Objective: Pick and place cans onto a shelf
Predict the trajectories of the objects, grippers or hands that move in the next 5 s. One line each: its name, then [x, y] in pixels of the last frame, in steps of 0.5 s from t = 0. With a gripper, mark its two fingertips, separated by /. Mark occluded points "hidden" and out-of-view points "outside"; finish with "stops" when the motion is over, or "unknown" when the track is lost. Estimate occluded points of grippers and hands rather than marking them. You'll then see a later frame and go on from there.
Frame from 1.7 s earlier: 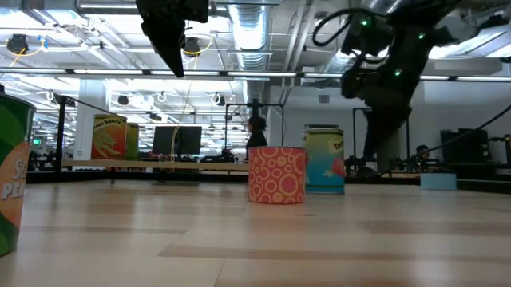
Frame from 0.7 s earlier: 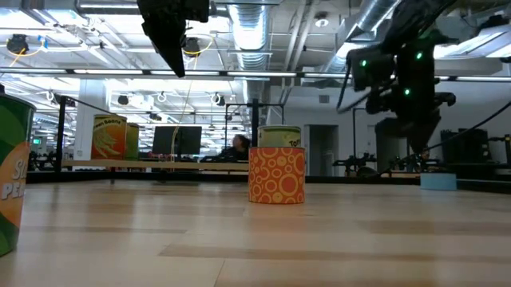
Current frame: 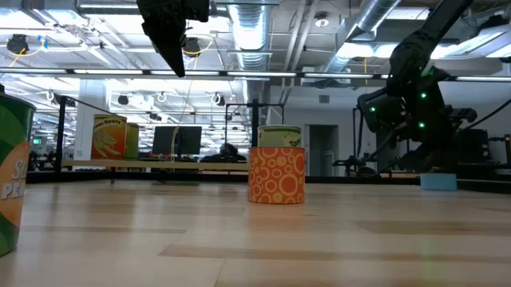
tomato can: [279, 159] [279, 159] [279, 159] [279, 159] [279, 159] [279, 159] [279, 159] [263, 159] [191, 158] [161, 157] [161, 157]
short light blue can: [438, 182] [417, 182] [370, 182] [315, 182] stops
orange and white patterned can: [276, 175] [276, 175] [276, 175] [276, 175] [276, 175] [276, 175] [276, 175] [276, 175] [276, 175] [276, 175] [260, 175]
robot's left gripper: [182, 76]/[182, 76] [182, 76]/[182, 76] [178, 77]/[178, 77] [175, 77]/[175, 77] [169, 77]/[169, 77] [253, 72]/[253, 72] [324, 98]/[324, 98] [300, 134]/[300, 134] [202, 112]/[202, 112] [201, 79]/[201, 79] [98, 77]/[98, 77]
robot's right gripper: [450, 167]/[450, 167] [431, 178]/[431, 178] [364, 174]/[364, 174] [343, 123]/[343, 123] [400, 115]/[400, 115] [407, 128]/[407, 128] [422, 128]/[422, 128] [439, 98]/[439, 98] [437, 94]/[437, 94] [421, 100]/[421, 100] [354, 151]/[354, 151]

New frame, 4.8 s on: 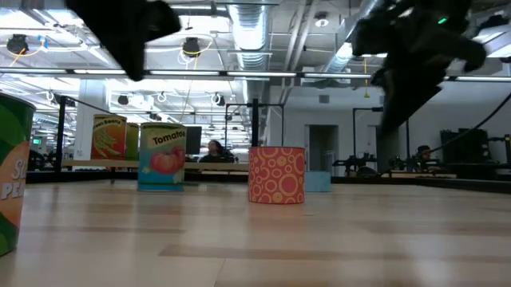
orange and white patterned can: [276, 175] [235, 174] [193, 172] stops
green sliced peaches can: [8, 174] [8, 174] [8, 174] [8, 174] [8, 174] [42, 173] [77, 172] [83, 171] [89, 171] stops
robot's left gripper: [137, 78]/[137, 78] [76, 70]/[76, 70] [94, 61]/[94, 61] outside outside outside outside [83, 134]/[83, 134] [71, 124]/[71, 124] [10, 58]/[10, 58] [85, 93]/[85, 93]
robot's right gripper: [380, 134]/[380, 134] [324, 166]/[324, 166] [317, 120]/[317, 120] [387, 94]/[387, 94] [419, 89]/[419, 89] [422, 86]/[422, 86] [407, 93]/[407, 93] [407, 92]/[407, 92] [359, 113]/[359, 113] [349, 119]/[349, 119] [339, 144]/[339, 144]

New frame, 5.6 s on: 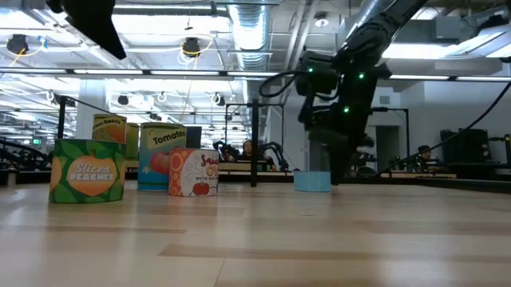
tomato can: [161, 157] [161, 157] [161, 157] [161, 157] [161, 157] [161, 157] [161, 157] [163, 157] [164, 156] [163, 150] [161, 143]
short light blue can: [312, 182] [255, 182] stops
robot's left gripper: [122, 57]/[122, 57] [125, 54]/[125, 54] [174, 56]/[174, 56] [166, 95]/[166, 95] [159, 91]/[159, 91] [167, 88]/[163, 86] [158, 102]/[153, 100] [161, 123]/[156, 122] [162, 130]/[162, 130] [164, 97]/[164, 97] [163, 104]/[163, 104]
robot's right gripper: [335, 180]/[335, 179] [281, 134]/[281, 135] [329, 71]/[328, 72] [347, 53]/[347, 55] [353, 59]/[352, 60] [353, 59]/[352, 60] [359, 63]/[358, 64] [363, 65]/[362, 66] stops

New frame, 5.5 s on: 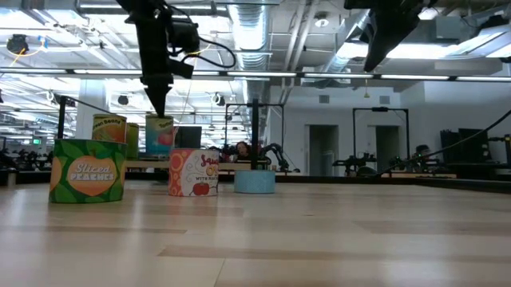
robot's left gripper: [161, 116]/[161, 116] [158, 119]/[158, 119] [160, 119]/[160, 119] [158, 120]/[158, 120] [157, 118]/[159, 119] [160, 125]/[160, 125] [157, 124]/[157, 125] [154, 124]/[154, 125] [157, 114]/[157, 112] [128, 113]/[126, 112] [120, 101]/[118, 100]
robot's right gripper: [368, 68]/[367, 69] [371, 69]/[370, 70] [371, 69]/[370, 70] [371, 69]/[370, 70] [371, 69]/[370, 70] [374, 71]/[374, 71] [374, 70]/[374, 71] [375, 70]/[374, 71] [387, 74]/[386, 75] [393, 69]/[392, 71] [393, 69]/[391, 71]

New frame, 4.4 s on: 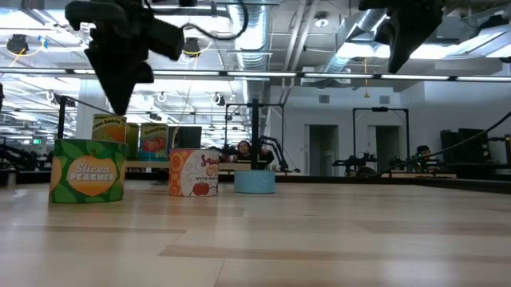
green sliced peaches can: [89, 171] [89, 171] [89, 171] [89, 171] [89, 171] [121, 160] [185, 131] [190, 144] [192, 151] stops
robot's left gripper: [121, 114]/[118, 112] [124, 103]/[121, 101] [97, 127]/[92, 126] [98, 144]/[90, 144] [95, 154]/[89, 154] [129, 141]/[129, 141] [186, 115]/[186, 115] [189, 130]/[189, 130] [193, 139]/[193, 140] [189, 136]/[190, 137] [207, 96]/[206, 93]
robot's right gripper: [393, 70]/[392, 71] [393, 69]/[392, 71] [392, 69]/[391, 70] [392, 69]/[391, 70] [391, 69]/[390, 70] [391, 69]/[390, 70] [392, 69]/[390, 70] [392, 69]/[390, 70] [392, 69]/[390, 70] [392, 69]/[390, 70] [412, 102]/[410, 102]

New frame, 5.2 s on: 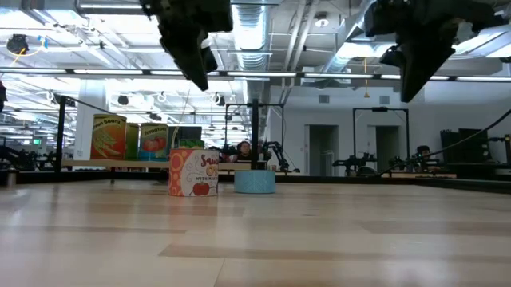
robot's left gripper: [205, 87]/[203, 84] [202, 114]/[201, 114] [205, 114]/[204, 114] [207, 114]/[205, 114] [206, 115]/[205, 115] [192, 119]/[189, 119] [183, 122]/[181, 122] [206, 112]/[204, 111] [195, 136]/[192, 135] [196, 137]/[192, 136] [192, 169]/[188, 169]
robot's right gripper: [405, 99]/[403, 100] [390, 93]/[388, 94] outside outside outside [438, 197]/[436, 198] [326, 166]/[325, 166] [381, 59]/[380, 59] [397, 87]/[396, 86] [399, 102]/[399, 101] [399, 102]/[398, 101]

